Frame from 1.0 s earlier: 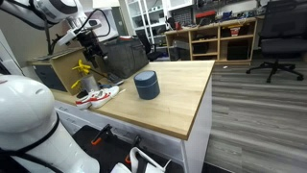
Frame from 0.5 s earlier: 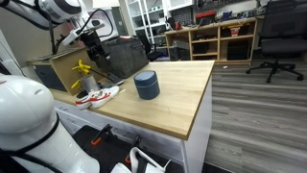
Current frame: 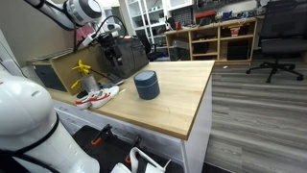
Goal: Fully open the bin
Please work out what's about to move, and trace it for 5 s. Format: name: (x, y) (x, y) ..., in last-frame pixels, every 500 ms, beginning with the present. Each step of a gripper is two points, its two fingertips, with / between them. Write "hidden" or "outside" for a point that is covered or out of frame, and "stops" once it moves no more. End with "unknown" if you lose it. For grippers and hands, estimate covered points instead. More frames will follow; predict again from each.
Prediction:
round blue bin lid: (144, 75) (144, 75) (144, 75) (144, 75) (145, 76) (145, 75) (146, 71) (148, 67) stops
gripper: (121, 65)/(114, 67) (130, 67)/(126, 66) (134, 70)/(134, 70) (140, 72)/(140, 72) (141, 78)/(141, 78) (141, 78)/(141, 78) (139, 68)/(139, 68) (136, 61)/(136, 61) (137, 60)/(137, 60) (141, 57)/(141, 57) (145, 57)/(145, 57)

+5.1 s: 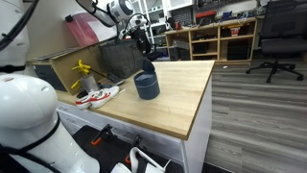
gripper: (145, 57)/(145, 57) (146, 57)/(145, 57) (146, 63)/(146, 63) (144, 64)/(144, 64) (145, 63)/(144, 63) (144, 54)/(144, 54) (142, 42)/(142, 43) (139, 37)/(139, 37) (134, 31)/(134, 31) (128, 24)/(128, 24) (121, 24)/(121, 24)

